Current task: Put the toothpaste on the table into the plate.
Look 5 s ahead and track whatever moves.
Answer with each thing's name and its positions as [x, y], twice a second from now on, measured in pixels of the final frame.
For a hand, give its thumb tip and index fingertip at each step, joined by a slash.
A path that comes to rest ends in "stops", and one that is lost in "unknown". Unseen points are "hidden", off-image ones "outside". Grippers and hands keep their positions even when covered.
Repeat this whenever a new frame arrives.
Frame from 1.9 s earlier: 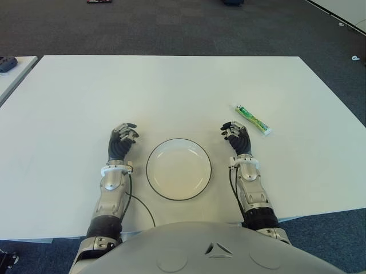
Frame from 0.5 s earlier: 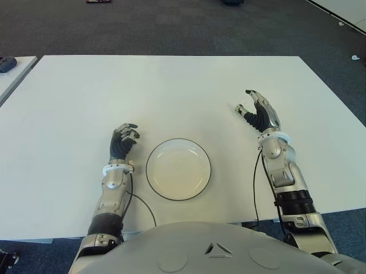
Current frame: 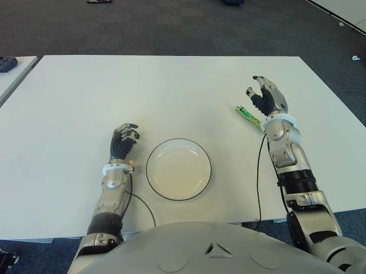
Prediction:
green toothpaste tube: [252, 119] [252, 119] [252, 119] [252, 119] [252, 119] [252, 120] [251, 120] [252, 120] [253, 120] [258, 121] [259, 121]
left robot hand: [134, 133]/[138, 127] [134, 133]/[137, 127] [134, 133]/[137, 127] [133, 134]/[136, 127] [132, 135]/[135, 128] [132, 135]/[135, 128] [131, 135]/[134, 129] [131, 136]/[134, 129] [130, 136]/[133, 130] [128, 135]/[132, 128] [127, 134]/[131, 127]
right robot hand: [248, 90]/[253, 77] [248, 89]/[253, 78] [247, 91]/[253, 82] [244, 98]/[250, 89] [240, 106]/[246, 96] [237, 114]/[242, 106] [234, 117]/[240, 108] [233, 119]/[241, 107] [234, 121]/[241, 107] [242, 120]/[248, 109] [245, 117]/[249, 109]

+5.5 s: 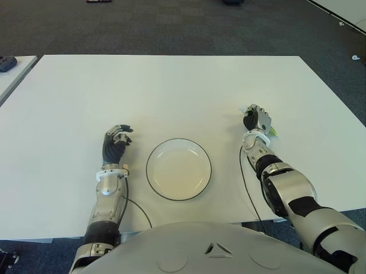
green toothpaste tube: [259, 121] [252, 114] [245, 106] [235, 104] [219, 110] [200, 123] [187, 140] [186, 147] [186, 154] [185, 164] [184, 169]
right robot hand: [245, 114]/[249, 107] [239, 106]/[243, 98] [233, 98]/[236, 88] [224, 96]/[225, 85] [207, 107]/[204, 96] [189, 127]/[182, 117] [178, 149]/[168, 139] [176, 156]/[167, 146] [177, 163]/[166, 151] [175, 165]/[162, 146] [173, 163]/[160, 140]

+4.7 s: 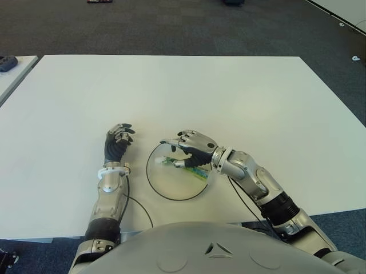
right robot hand: [174, 164]/[160, 142] [173, 163]/[160, 139] [178, 150]/[170, 123] [183, 137]/[180, 108] [201, 119]/[198, 103] [217, 121]/[212, 109] [221, 124]/[214, 115] [221, 128]/[213, 121] [221, 130]/[213, 125] stops

